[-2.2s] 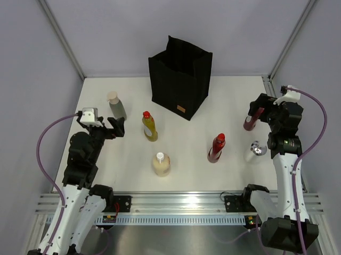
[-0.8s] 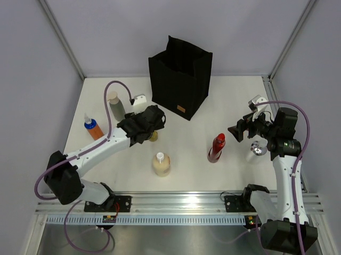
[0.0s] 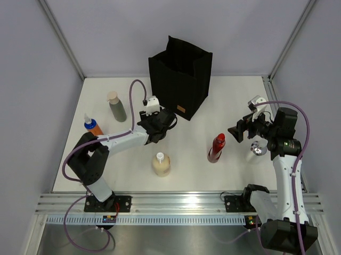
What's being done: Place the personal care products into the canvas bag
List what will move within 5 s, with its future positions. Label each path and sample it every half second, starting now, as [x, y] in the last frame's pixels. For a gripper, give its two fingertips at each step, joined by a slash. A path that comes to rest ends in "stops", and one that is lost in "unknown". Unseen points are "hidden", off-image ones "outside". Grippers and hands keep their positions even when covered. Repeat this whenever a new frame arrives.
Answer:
yellow bottle with red cap: hidden [161, 91] [168, 84] [175, 76] [183, 67] hidden hidden hidden hidden hidden hidden
robot's left gripper: [146, 121]/[155, 119] [151, 92]/[162, 91] [159, 27]/[172, 26] [177, 56]/[187, 56] [188, 67]/[196, 68] [189, 67]/[203, 69] [179, 54]/[194, 57] [136, 81]/[155, 87] [128, 124]/[146, 128] [126, 129]/[144, 134] [127, 130]/[144, 135]
robot's right gripper: [229, 129]/[243, 118] [229, 129]/[243, 118] [229, 129]/[243, 118] [228, 130]/[242, 119] [228, 130]/[242, 119] [228, 130]/[242, 119] [226, 139]/[235, 123] [231, 143]/[243, 127] [255, 115]/[277, 118] [251, 108]/[270, 113] [252, 109]/[263, 112]

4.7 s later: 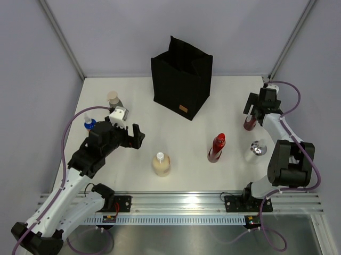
red bottle with red cap: [255, 116] [253, 117] [243, 102] [207, 47] [184, 47] [181, 69] [180, 75] hidden hidden hidden hidden
robot's right gripper: [249, 111]/[266, 115] [250, 110]/[261, 112] [237, 94]/[248, 92] [200, 38]/[210, 31] [178, 41]/[187, 36] [174, 72]/[181, 68] [173, 78]/[179, 72] [171, 79]/[180, 71] [171, 78]/[181, 68] [189, 69]/[200, 59] [189, 78]/[199, 71]

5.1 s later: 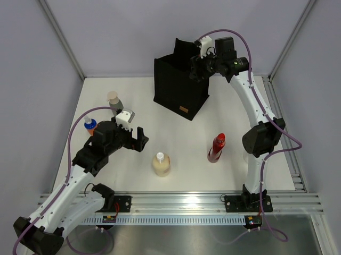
cream pump bottle: [161, 164] [161, 164] [161, 164] [161, 164] [161, 164] [159, 149] [175, 67] [184, 59] [179, 60] hidden hidden
robot's left gripper: [131, 131]/[148, 138] [139, 132]/[154, 140] [144, 141]/[159, 147] [153, 155]/[167, 165] [156, 158]/[171, 165] [150, 151]/[164, 159] [167, 58]/[184, 62] [178, 52]/[192, 55] [170, 52]/[184, 56] [168, 61]/[181, 66] [167, 60]/[183, 66]
robot's right gripper: [190, 77]/[199, 71] [190, 84]/[190, 84] [187, 93]/[197, 83] [210, 116]/[218, 99] [214, 133]/[222, 115] [214, 134]/[222, 117] stops

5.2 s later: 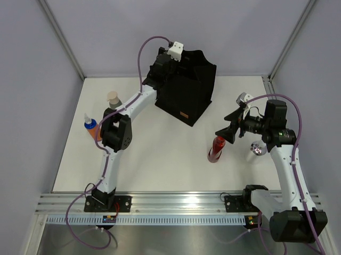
red bottle with red cap: [216, 148] [216, 148] [216, 148] [216, 148] [216, 148] [216, 148] [217, 148] [217, 144] [212, 127] [196, 80] [192, 55]
robot's left gripper: [167, 57]/[183, 64] [160, 42]/[178, 49] [137, 111]/[153, 120] [135, 129]/[150, 136] stops
robot's right gripper: [216, 132]/[224, 118] [217, 143]/[223, 124] [223, 148]/[228, 128] [223, 154]/[233, 139] [212, 145]/[229, 139] [208, 141]/[226, 140] [210, 142]/[221, 142] [213, 143]/[223, 141] [208, 126]/[216, 120] [189, 66]/[197, 61] [189, 53]/[197, 50]

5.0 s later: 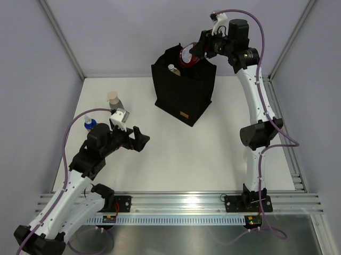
red bottle with red cap: [192, 53] [196, 75] hidden hidden [192, 93] stops
robot's left gripper: [134, 130]/[149, 137] [135, 131]/[150, 138] [134, 130]/[149, 137] [134, 130]/[149, 137] [131, 129]/[148, 136] [114, 128]/[132, 121] [107, 117]/[122, 108] [109, 111]/[125, 104] [110, 107]/[125, 100] [111, 101]/[127, 96] [115, 97]/[126, 95]
robot's right gripper: [190, 51]/[197, 48] [192, 72]/[200, 68] [193, 82]/[201, 76] [186, 87]/[199, 79] [200, 67]/[212, 57] [211, 124]/[218, 111] [216, 134]/[223, 119] [216, 134]/[223, 119] [217, 135]/[222, 119] [218, 134]/[224, 118] [220, 133]/[226, 117]

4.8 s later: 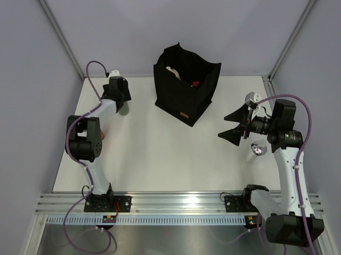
grey-green bottle with beige cap: [119, 101] [124, 104] [143, 93] [163, 63] [177, 62] [181, 73] [178, 89] hidden hidden hidden hidden
robot's left gripper: [114, 98]/[125, 95] [119, 100]/[130, 98] [134, 88]/[144, 87] [157, 58]/[169, 57] [172, 51]/[184, 49] [176, 67]/[186, 66] [175, 63]/[191, 60] [166, 58]/[183, 58] [129, 109]/[147, 113] [125, 122]/[143, 128] [125, 123]/[143, 129]
robot's right gripper: [219, 134]/[224, 118] [220, 133]/[226, 117] [220, 133]/[226, 117] [221, 133]/[228, 117] [222, 133]/[228, 117] [222, 132]/[228, 118] [222, 132]/[228, 118] [222, 132]/[231, 118] [237, 129]/[251, 117] [243, 145]/[256, 132] [250, 156]/[261, 143]

